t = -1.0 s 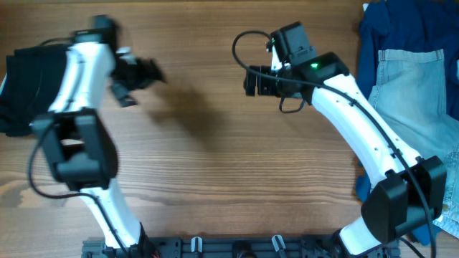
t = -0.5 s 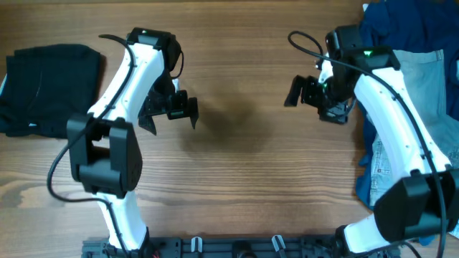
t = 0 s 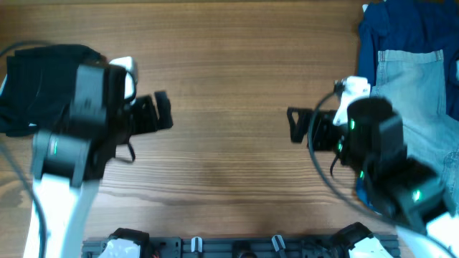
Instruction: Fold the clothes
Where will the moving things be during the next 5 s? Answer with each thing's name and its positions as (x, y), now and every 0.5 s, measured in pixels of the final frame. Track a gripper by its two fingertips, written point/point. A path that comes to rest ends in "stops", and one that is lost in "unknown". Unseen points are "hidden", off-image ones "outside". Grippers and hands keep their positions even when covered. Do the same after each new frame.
robot's left gripper: (126, 110)/(168, 104) (124, 143)/(164, 137) (124, 143)/(164, 137) (124, 143)/(164, 138) (124, 143)/(164, 138) (124, 143)/(164, 138) (124, 143)/(164, 138) (124, 143)/(164, 138) (124, 143)/(164, 138) (108, 160)/(148, 152) (103, 131)/(141, 127)
robot's right gripper: (291, 111)/(330, 114) (297, 125)/(335, 133) (303, 110)/(343, 112) (319, 136)/(363, 124) (308, 141)/(346, 129) (307, 141)/(345, 129) (307, 141)/(345, 129) (311, 138)/(349, 128) stops

